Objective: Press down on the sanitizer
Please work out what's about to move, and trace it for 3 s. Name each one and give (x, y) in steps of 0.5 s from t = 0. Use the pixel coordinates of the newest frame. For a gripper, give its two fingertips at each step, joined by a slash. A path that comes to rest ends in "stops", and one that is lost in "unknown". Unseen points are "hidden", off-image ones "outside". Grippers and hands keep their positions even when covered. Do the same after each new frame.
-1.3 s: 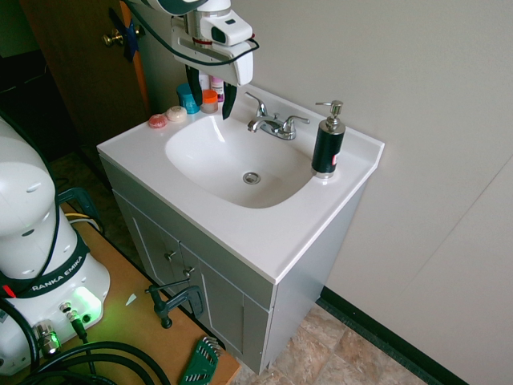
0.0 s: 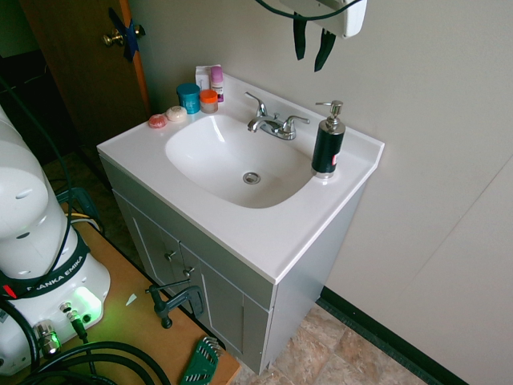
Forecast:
gripper: (322, 69)/(302, 56) (334, 85)/(326, 78) (336, 95)/(334, 94) (338, 101)/(338, 101) (336, 107)/(336, 107) (337, 103)/(337, 103) (301, 76)/(301, 76)

